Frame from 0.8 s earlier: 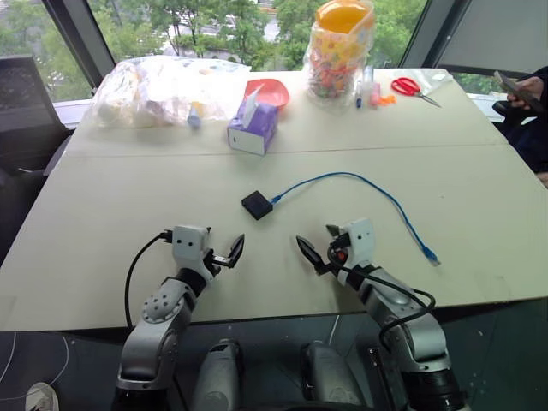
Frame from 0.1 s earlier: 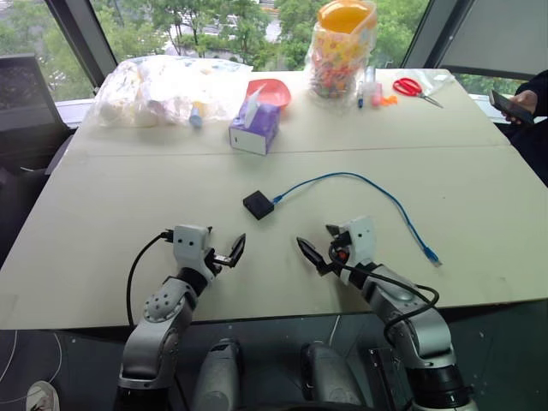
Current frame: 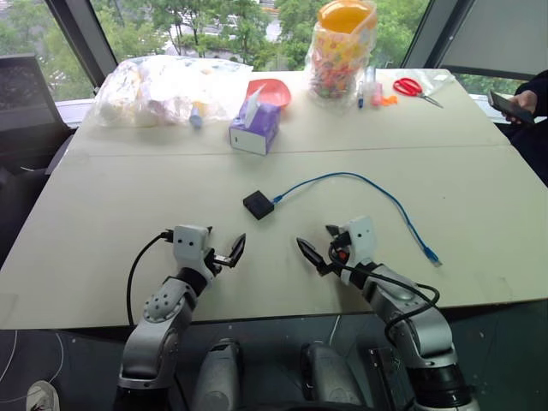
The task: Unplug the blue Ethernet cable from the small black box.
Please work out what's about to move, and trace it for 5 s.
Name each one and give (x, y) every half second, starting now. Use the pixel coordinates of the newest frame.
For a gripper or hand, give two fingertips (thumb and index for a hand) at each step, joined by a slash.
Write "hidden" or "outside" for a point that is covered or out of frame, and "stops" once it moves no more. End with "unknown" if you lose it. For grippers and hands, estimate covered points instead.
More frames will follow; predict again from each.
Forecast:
small black box: (258, 205) (258, 205) (258, 205) (254, 205) (247, 203) (242, 186) (242, 166) (241, 181) (243, 195) (242, 205) (240, 210)
blue Ethernet cable: (370, 192) (370, 192) (370, 192) (367, 191) (363, 191) (360, 189) (359, 188) (359, 195) (359, 201) (358, 208) (357, 213)
left gripper: (212, 226)/(246, 233) (217, 226)/(247, 235) (223, 215)/(252, 229) (203, 215)/(236, 228) (188, 211)/(222, 222) (197, 200)/(226, 212) (222, 189)/(241, 203) (233, 188)/(242, 197) (241, 193)/(244, 200) (240, 201)/(241, 209) (238, 205)/(239, 215)
right gripper: (296, 238)/(325, 225) (303, 221)/(330, 200) (298, 215)/(303, 184) (285, 217)/(281, 191) (270, 211)/(264, 196) (261, 188)/(261, 187) (263, 167)/(262, 172) (263, 180)/(263, 186) (265, 186)/(264, 201) (270, 195)/(268, 217) (270, 206)/(267, 227)
human hand: (510, 100)/(502, 113) (510, 100)/(503, 114) (507, 94)/(500, 112) (502, 91)/(495, 112) (499, 89)/(492, 111) (502, 90)/(494, 112) (505, 93)/(498, 114) (506, 95)/(499, 116) stops

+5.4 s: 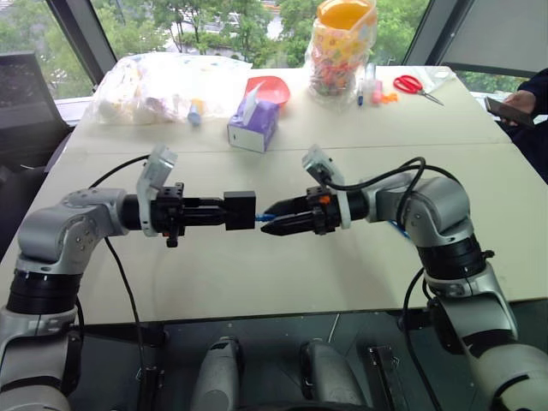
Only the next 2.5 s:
small black box: (240, 211) (241, 212) (239, 212) (248, 208) (258, 202) (266, 195)
blue Ethernet cable: (357, 214) (356, 224) (358, 226) (369, 218) (382, 208) (393, 199)
left gripper: (238, 205)/(239, 215) (239, 206)/(240, 216) (238, 207)/(239, 217) (246, 203)/(248, 212) (258, 198)/(261, 206) (266, 193)/(271, 199)
right gripper: (263, 213)/(260, 229) (263, 217)/(261, 225) (266, 219)/(265, 225) (283, 205)/(292, 204) (304, 188)/(325, 177) (320, 178)/(354, 160)

